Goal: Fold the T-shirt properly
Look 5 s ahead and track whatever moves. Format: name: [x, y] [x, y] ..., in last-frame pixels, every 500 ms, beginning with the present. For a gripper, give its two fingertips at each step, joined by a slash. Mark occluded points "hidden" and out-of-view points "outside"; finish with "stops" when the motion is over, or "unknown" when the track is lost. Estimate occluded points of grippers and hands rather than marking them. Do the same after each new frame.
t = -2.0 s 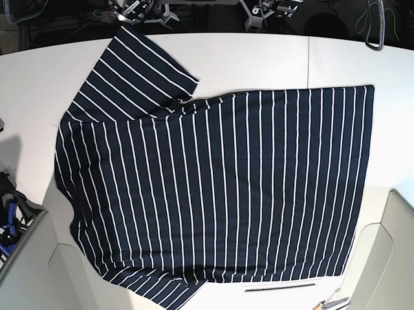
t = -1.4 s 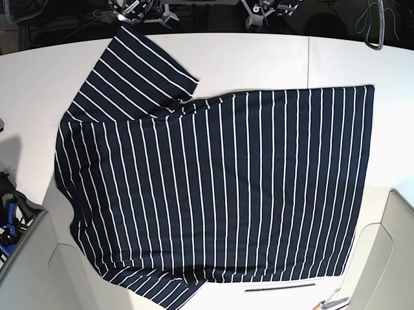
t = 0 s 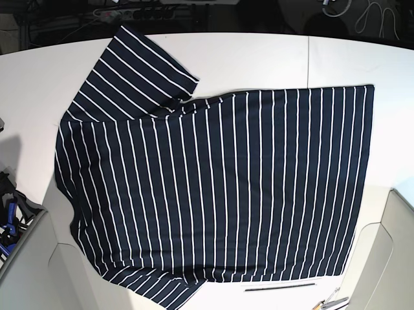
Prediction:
navy T-shirt with white stripes: [208, 178] [208, 178] [208, 178] [208, 178] [208, 178] [207, 178] [207, 178] [207, 179] [207, 184] [208, 194] [209, 205]
robot's left gripper: outside [359, 14]/[343, 10] [392, 54]/[369, 47] [408, 88]/[387, 86] [386, 87]/[369, 89] [365, 92]/[347, 92] [352, 94]/[349, 93] [351, 104]/[350, 104] [367, 119]/[365, 119] [372, 151]/[371, 151] [379, 164]/[377, 164]
robot's right gripper: outside [99, 40]/[81, 53] [80, 67]/[64, 70] [93, 64]/[77, 65] [101, 63]/[87, 63] [110, 63]/[96, 62] [118, 61]/[108, 62] [112, 69]/[112, 69] [101, 86]/[101, 86] [89, 138]/[89, 138] [78, 192]/[78, 192]

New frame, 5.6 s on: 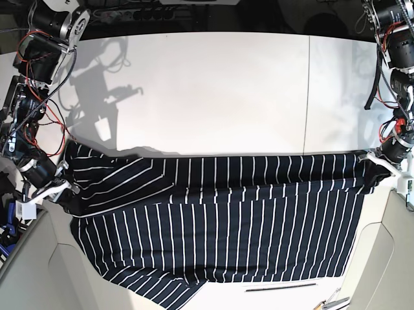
navy T-shirt with white stripes: [211, 218] [211, 219] [211, 219] [210, 218] [210, 218] [210, 218] [210, 218] [210, 219] [208, 216] [208, 200] [208, 181]
robot's left gripper: [366, 188]/[364, 188] [364, 195]/[362, 195] [365, 187]/[353, 189] [380, 185]/[368, 191] [378, 169]/[363, 175] [367, 166]/[353, 173] [359, 168]/[345, 175] [348, 173]/[347, 174] [357, 170]/[356, 170] [362, 154]/[361, 155] [370, 118]/[369, 118]
robot's right gripper: [81, 215]/[80, 215] [100, 206]/[100, 206] [104, 204]/[88, 201] [52, 191]/[39, 184] [49, 172]/[37, 165] [72, 169]/[60, 160] [92, 182]/[78, 174] [87, 176]/[86, 176] [75, 166]/[75, 166] [70, 143]/[69, 143] [72, 125]/[71, 125]

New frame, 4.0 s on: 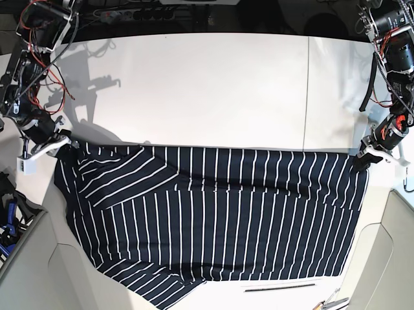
navy T-shirt with white stripes: [208, 216] [208, 200] [208, 181] [207, 159] [202, 143] [200, 138] stops
robot's left gripper: [357, 170]/[356, 170] [362, 154]/[361, 155] [370, 118]/[369, 118] [370, 95]/[368, 95] [365, 83]/[364, 83] [367, 80]/[357, 78] [398, 99]/[388, 99] [409, 139]/[396, 139] [383, 167]/[370, 168] [374, 178]/[362, 182] [372, 174]/[361, 180]
robot's right gripper: [75, 166]/[75, 166] [70, 143]/[69, 143] [72, 125]/[71, 125] [67, 103]/[67, 103] [52, 81]/[51, 81] [53, 80]/[38, 78] [18, 124]/[3, 119] [23, 175]/[10, 168] [43, 206]/[30, 198] [49, 192]/[38, 183] [52, 184]/[42, 174]

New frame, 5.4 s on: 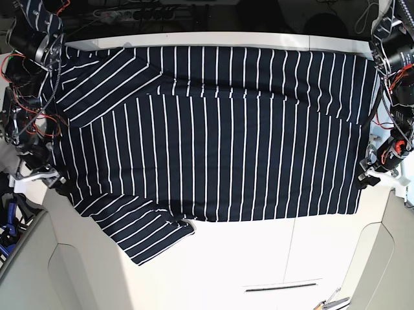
navy T-shirt with white stripes: [201, 138] [201, 138] [201, 138] [201, 138] [200, 131] [198, 123] [196, 118] [195, 113] stops
robot's left gripper: [363, 178]/[352, 184] [355, 185]/[344, 191] [349, 186]/[348, 187] [354, 196]/[353, 196] [362, 189]/[361, 189] [363, 163]/[362, 163] [362, 142]/[361, 142] [353, 141]/[352, 140] stops
robot's right gripper: [69, 191]/[58, 182] [96, 202]/[83, 195] [92, 194]/[92, 194] [86, 206]/[85, 206] [70, 198]/[69, 198] [67, 169]/[66, 169] [59, 142]/[58, 142] [46, 158]/[32, 154] [67, 189]/[52, 183] [103, 193]/[88, 188] [101, 184]/[100, 184]

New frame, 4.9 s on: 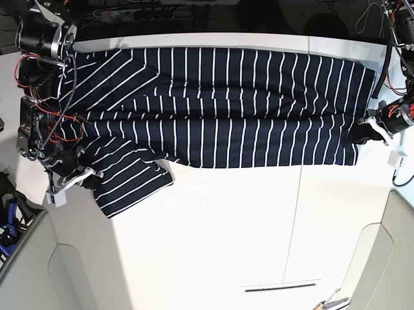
navy T-shirt with white stripes: [195, 113] [196, 111] [198, 100] [198, 94] stops
robot's left gripper: [352, 141]/[351, 141] [352, 143]/[351, 143] [357, 137]/[356, 136] [369, 119]/[368, 118] [369, 104]/[363, 101] [385, 112]/[372, 107] [392, 109]/[374, 104] [388, 107]/[371, 105] [377, 105]/[358, 100] [370, 100]/[351, 96] [347, 96]/[344, 95]
robot's right gripper: [100, 185]/[99, 185] [86, 179]/[86, 179] [49, 139]/[48, 139] [47, 104]/[47, 104] [61, 74]/[55, 73] [30, 87]/[19, 83] [20, 112]/[20, 112] [56, 97]/[56, 97] [58, 97]/[58, 96] [60, 97]/[60, 96] [63, 97]/[63, 97]

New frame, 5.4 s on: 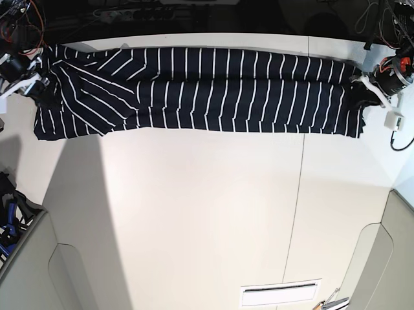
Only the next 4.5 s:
navy T-shirt with white stripes: [196, 92] [209, 106] [222, 121] [188, 110] [181, 107] [171, 105] [171, 105] [171, 105] [171, 105] [168, 107]
robot's left gripper: [349, 108]/[347, 107] [365, 146]/[362, 146] [380, 177]/[378, 176] [263, 147]/[261, 145] [217, 127]/[215, 125] [208, 126]/[193, 108] [194, 120]/[181, 101] [215, 135]/[201, 118] [243, 149]/[228, 135] [283, 160]/[267, 148]
robot's right gripper: [52, 108]/[51, 108] [15, 114]/[12, 113] [16, 114]/[12, 112] [19, 114]/[12, 110] [47, 105]/[35, 102] [69, 100]/[57, 97] [67, 96]/[53, 91] [71, 90]/[59, 84] [99, 91]/[86, 87] [92, 95]/[91, 95]

